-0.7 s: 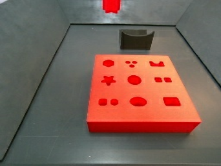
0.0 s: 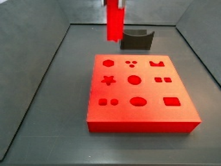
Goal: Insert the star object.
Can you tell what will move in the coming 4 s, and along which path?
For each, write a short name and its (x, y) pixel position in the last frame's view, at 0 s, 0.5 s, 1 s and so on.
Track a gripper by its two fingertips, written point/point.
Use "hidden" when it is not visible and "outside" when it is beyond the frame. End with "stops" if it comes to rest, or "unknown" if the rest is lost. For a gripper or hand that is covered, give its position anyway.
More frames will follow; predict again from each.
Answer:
red star-shaped peg: (115, 17) (115, 33) (113, 45) (112, 50) (111, 56) (109, 62) (107, 65) (109, 67) hidden
gripper: (122, 7)/(103, 6) (123, 36)/(107, 33) (117, 44)/(102, 39) (116, 49)/(102, 43) (110, 63)/(97, 56) (112, 64)/(100, 57) (108, 67)/(96, 60) (111, 72)/(99, 66) (109, 80)/(98, 73)

